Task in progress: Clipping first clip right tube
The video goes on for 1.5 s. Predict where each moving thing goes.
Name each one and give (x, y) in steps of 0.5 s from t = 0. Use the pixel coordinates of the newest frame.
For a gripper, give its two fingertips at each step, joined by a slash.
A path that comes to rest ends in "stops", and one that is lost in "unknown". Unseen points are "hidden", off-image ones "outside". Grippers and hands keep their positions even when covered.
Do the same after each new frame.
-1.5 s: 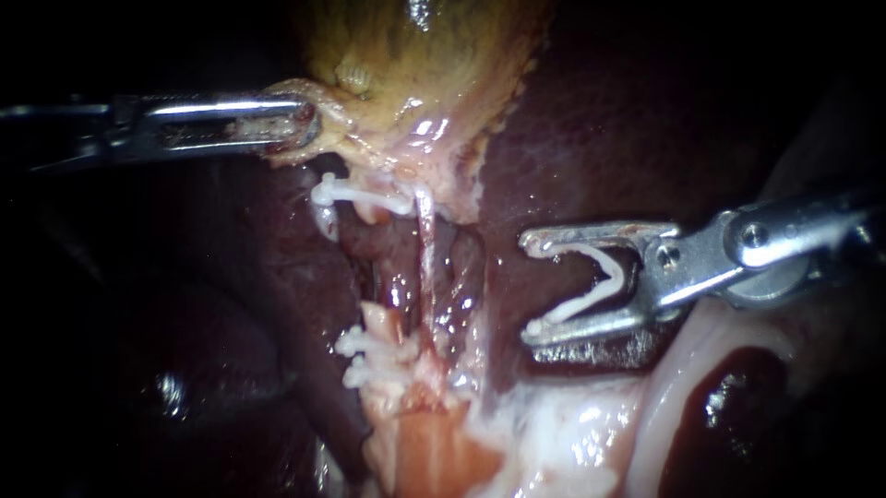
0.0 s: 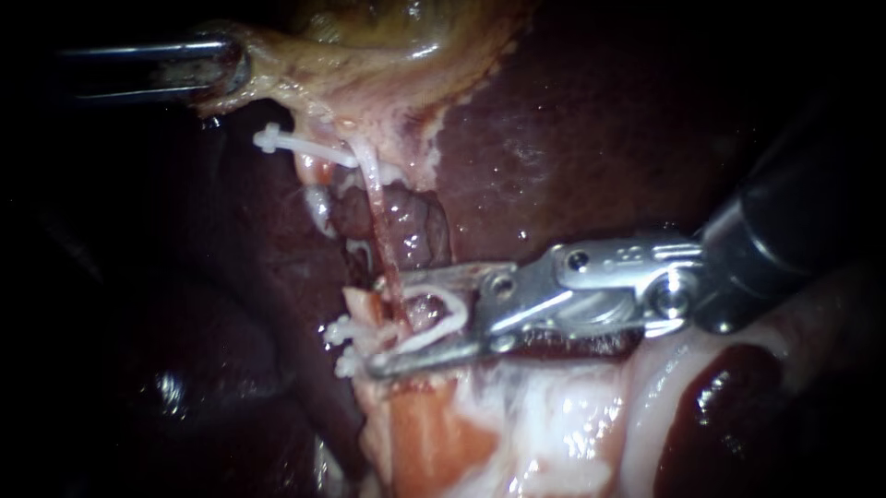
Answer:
white surgical clip: (422, 321) (408, 346) (395, 371) (383, 370)
thin pink tube: (385, 238) (381, 247) (377, 257) (378, 260)
right gripper: (379, 284)/(368, 369) (358, 319)/(353, 389) (337, 354)/(337, 410) (323, 368)/(326, 395)

